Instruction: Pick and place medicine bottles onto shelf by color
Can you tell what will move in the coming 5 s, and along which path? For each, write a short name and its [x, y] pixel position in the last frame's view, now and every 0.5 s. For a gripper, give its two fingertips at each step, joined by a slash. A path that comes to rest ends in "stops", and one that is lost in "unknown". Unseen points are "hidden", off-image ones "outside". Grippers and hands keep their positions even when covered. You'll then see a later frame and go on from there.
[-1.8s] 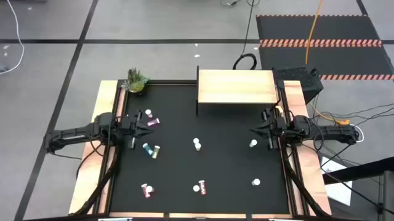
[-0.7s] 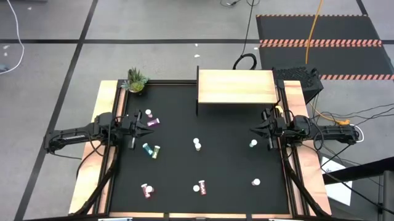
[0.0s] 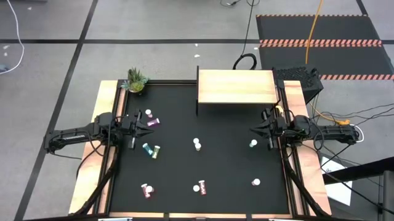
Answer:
left gripper: [154, 131]/[154, 130] [149, 127]/[149, 126] [144, 123]/[143, 121] [142, 115]/[141, 112] [144, 107]/[143, 103] [147, 111]/[150, 104] [147, 114]/[154, 108] [147, 115]/[154, 110] [148, 112]/[153, 109] [151, 98]/[156, 95] [171, 82]/[176, 78]
right gripper: [249, 130]/[249, 128] [250, 121]/[250, 120] [250, 113]/[251, 111] [250, 110]/[250, 108] [247, 110]/[247, 108] [241, 102]/[242, 99] [237, 91]/[240, 87] [238, 90]/[241, 87] [238, 90]/[241, 86] [238, 90]/[241, 86] [237, 94]/[240, 90]

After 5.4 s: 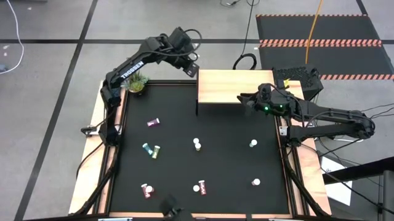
pink medicine bottle: hidden [202, 85] [206, 95] [207, 94] [209, 91] [214, 85] [218, 79] [219, 76] [218, 70] [216, 76] [217, 81]
left gripper: [187, 68]/[191, 64] [199, 87]/[203, 82] [204, 96]/[207, 91] [205, 95]/[208, 90] [207, 93]/[210, 87] [213, 89]/[214, 79] [219, 84]/[218, 73] [221, 79]/[219, 72] [219, 74]/[218, 68] [219, 78]/[217, 72] [221, 83]/[219, 76]
right gripper: [236, 97]/[240, 94] [211, 90]/[215, 82] [206, 99]/[208, 90] [205, 98]/[208, 91] [206, 95]/[209, 90] [212, 90]/[215, 85] [216, 85]/[220, 80] [216, 84]/[220, 79] [220, 83]/[223, 75] [226, 72]/[230, 63] [223, 73]/[227, 63]

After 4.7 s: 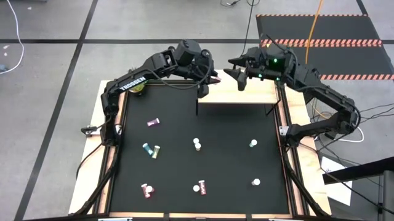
pink medicine bottle: [216, 79] [218, 82] [219, 84] [221, 87] [222, 87] [223, 85] [223, 82] [219, 77] [214, 72] stops
left gripper: [220, 82]/[218, 75] [222, 84]/[220, 77] [222, 87]/[221, 80] [223, 90]/[223, 83] [224, 91]/[224, 83] [225, 89]/[224, 82] [221, 86]/[221, 79] [202, 75]/[204, 68] [183, 64]/[187, 58] [171, 59]/[178, 54] [170, 66]/[177, 60]
right gripper: [223, 69]/[228, 60] [223, 75]/[227, 66] [223, 82]/[226, 72] [222, 90]/[224, 78] [223, 91]/[225, 81] [224, 89]/[226, 80] [224, 85]/[226, 78] [218, 79]/[221, 72] [212, 72]/[216, 66] [210, 72]/[215, 68] [208, 73]/[214, 69]

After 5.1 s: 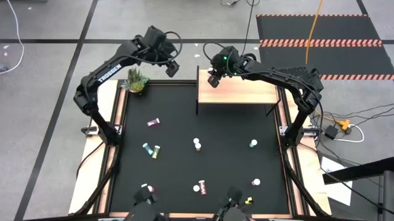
left gripper: [170, 68]/[177, 62] [171, 68]/[177, 62] [170, 68]/[178, 63] [175, 73]/[183, 67] [183, 92]/[189, 84] [161, 129]/[169, 123] [151, 148]/[161, 144] [150, 154]/[161, 152] [149, 154]/[160, 153] stops
right gripper: [208, 73]/[214, 69] [208, 74]/[215, 69] [210, 71]/[217, 64] [222, 69]/[228, 60] [234, 96]/[239, 88] [219, 121]/[223, 113] [211, 130]/[214, 122] stops

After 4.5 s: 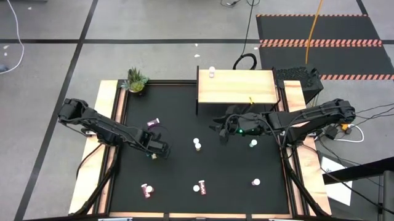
yellow-green medicine bottle: [155, 153] [154, 154] [153, 155] [153, 156] hidden hidden hidden hidden [179, 139] [186, 135] [190, 132]
left gripper: [148, 155]/[159, 154] [148, 155]/[159, 155] [148, 156]/[159, 156] [148, 157]/[157, 157] [147, 157]/[155, 158] [148, 158]/[154, 159] [150, 159]/[156, 160] [151, 160]/[157, 160] [170, 151]/[170, 148] [188, 143]/[184, 138] [191, 140]/[188, 134]
right gripper: [209, 126]/[212, 120] [209, 127]/[213, 121] [209, 128]/[213, 122] [209, 129]/[214, 123] [210, 130]/[214, 123] [210, 131]/[214, 124] [210, 131]/[214, 124] [210, 132]/[214, 124] [212, 126]/[214, 117] [208, 129]/[206, 117] [201, 131]/[198, 118]

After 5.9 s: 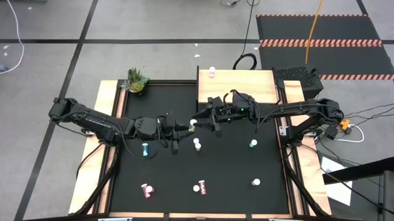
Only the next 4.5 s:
yellow-green medicine bottle: [192, 125] [192, 125] [192, 125] [193, 125] [193, 125] [193, 122] [210, 102] [223, 77] [228, 71] [228, 74]
left gripper: [193, 133]/[190, 128] [193, 133]/[190, 128] [193, 133]/[190, 128] [194, 133]/[190, 128] [194, 133]/[190, 127] [195, 131]/[191, 123] [191, 127]/[186, 115] [188, 122]/[182, 110] stops
right gripper: [193, 125]/[191, 117] [193, 126]/[191, 119] [193, 126]/[191, 119] [193, 126]/[191, 119] [193, 125]/[191, 119] [194, 123]/[192, 117] [208, 104]/[210, 97] [220, 77]/[224, 72] [225, 71]/[230, 67] [225, 73]/[230, 69]

